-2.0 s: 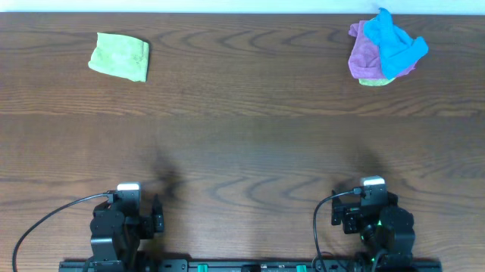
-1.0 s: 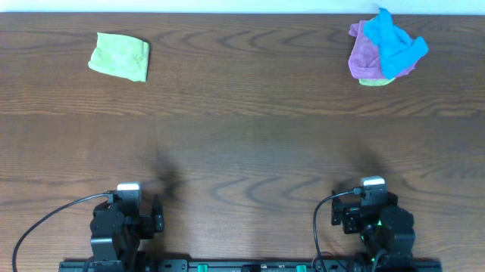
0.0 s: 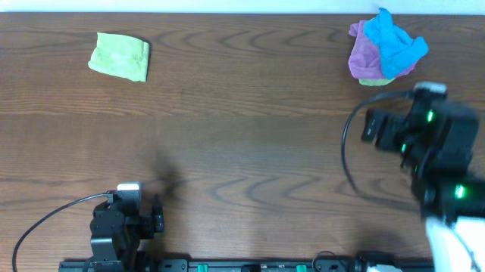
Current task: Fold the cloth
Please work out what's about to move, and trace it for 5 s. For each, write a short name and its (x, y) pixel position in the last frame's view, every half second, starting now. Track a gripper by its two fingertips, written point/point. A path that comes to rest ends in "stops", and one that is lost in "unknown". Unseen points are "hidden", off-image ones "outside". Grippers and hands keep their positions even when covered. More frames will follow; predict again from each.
blue cloth: (394, 44) (394, 44) (394, 44) (394, 44) (392, 43) (391, 43) (377, 51) (347, 74) (317, 97) (290, 108) (267, 104)
robot's right gripper: (369, 107)/(414, 115) (379, 63)/(418, 74) (390, 43)/(429, 54) (398, 20)/(431, 33) (384, 29)/(412, 44) (387, 38)/(402, 46) (389, 45)/(389, 45) (399, 25)/(399, 25) (344, 70)/(344, 70) (257, 111)/(257, 111) (225, 114)/(225, 114)

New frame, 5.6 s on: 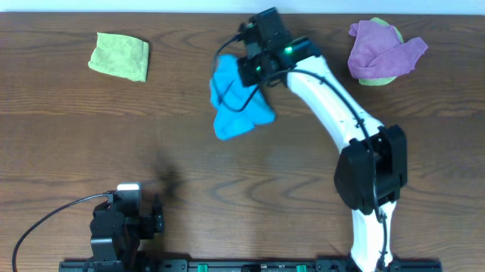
blue cloth: (239, 98) (247, 88) (255, 77) (259, 71) (259, 71) (260, 71) (269, 82) (285, 95) (301, 103) (305, 106) (305, 106)
robot's left gripper: (119, 196)/(157, 197) (119, 196)/(157, 197) (119, 196)/(157, 197) (119, 196)/(157, 196) (124, 194)/(161, 197) (127, 194)/(164, 196) (128, 192)/(164, 190) (132, 197)/(159, 183) (136, 197)/(160, 182) (141, 198)/(164, 183) (152, 196)/(174, 184)
robot's right gripper: (246, 69)/(246, 69) (269, 45)/(305, 38) (284, 76)/(314, 82) (278, 91)/(301, 98) (276, 90)/(296, 97) (284, 92)/(288, 94) (297, 115)/(297, 115) (329, 122)/(329, 122) (327, 114)/(348, 119) (290, 84)/(311, 85) (260, 86)/(281, 87)

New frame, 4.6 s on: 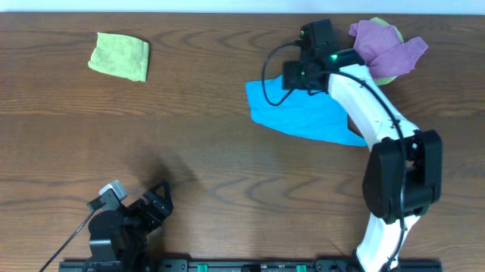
blue cloth: (305, 106) (305, 106) (305, 106) (295, 99) (284, 90) (278, 86) stops
robot's left gripper: (144, 198)/(166, 183) (153, 196)/(175, 184) (159, 192)/(180, 179) (162, 187)/(183, 175) stops
robot's right gripper: (281, 77)/(303, 78) (259, 87)/(279, 89) (255, 85)/(273, 91) (257, 83)/(260, 84) (241, 59)/(241, 59) (235, 42)/(235, 42) (233, 54)/(256, 56) (242, 94)/(261, 86) (251, 112)/(262, 105) (253, 116)/(261, 111) (255, 116)/(260, 113)

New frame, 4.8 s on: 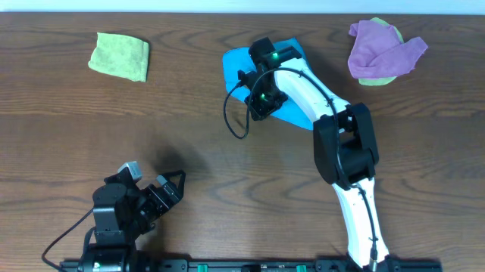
robot's right gripper: (254, 118)/(260, 114) (255, 118)/(259, 116) (236, 129)/(245, 122) (244, 100)/(260, 88) (261, 87)/(279, 74) (261, 77)/(279, 65) (243, 94)/(260, 83) (247, 106)/(263, 96) (252, 109)/(269, 100) (251, 111)/(267, 103) (253, 109)/(264, 104)

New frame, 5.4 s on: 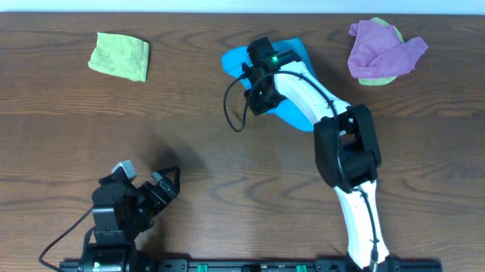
blue cloth: (280, 82) (266, 89) (252, 104) stops
robot's left gripper: (158, 185)/(177, 169) (157, 185)/(176, 169) (161, 186)/(180, 171) (160, 196)/(180, 177) (145, 167)/(172, 143) (147, 151)/(174, 128) (164, 145)/(191, 125) (179, 142)/(200, 118) (187, 144)/(207, 120) (196, 153)/(212, 128) (203, 148)/(217, 128)
robot's right gripper: (258, 111)/(258, 111) (224, 130)/(224, 130) (189, 153)/(204, 141) (178, 104)/(206, 86) (247, 78)/(279, 70) (310, 87)/(350, 78) (330, 129)/(365, 128) (312, 129)/(341, 139) (297, 127)/(322, 140) (288, 127)/(311, 141) (278, 129)/(300, 142)

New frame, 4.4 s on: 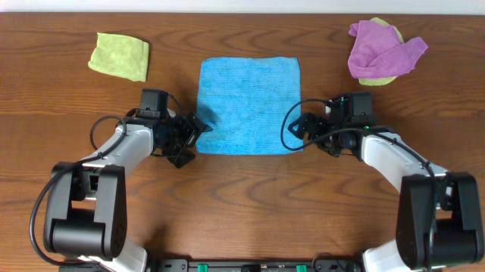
blue cloth: (250, 106) (250, 106) (250, 106) (250, 107) (250, 108) (248, 119) (248, 134) (249, 134) (249, 126) (249, 117) (249, 113)
robot's left gripper: (195, 153)/(212, 129) (202, 149)/(216, 127) (206, 146)/(216, 133) (210, 142)/(214, 137) (214, 143)/(215, 143) (210, 165)/(210, 165) (202, 176)/(203, 176) (201, 161)/(202, 161) (202, 131)/(202, 131) (204, 119)/(204, 118) (204, 100)/(204, 100)
robot's right gripper: (289, 128)/(313, 141) (279, 129)/(302, 142) (277, 133)/(299, 146) (279, 136)/(297, 147) (291, 147)/(291, 147) (295, 164)/(295, 164) (299, 179)/(299, 179) (298, 165)/(298, 165) (300, 138)/(300, 138) (300, 123)/(300, 123) (300, 105)/(300, 105)

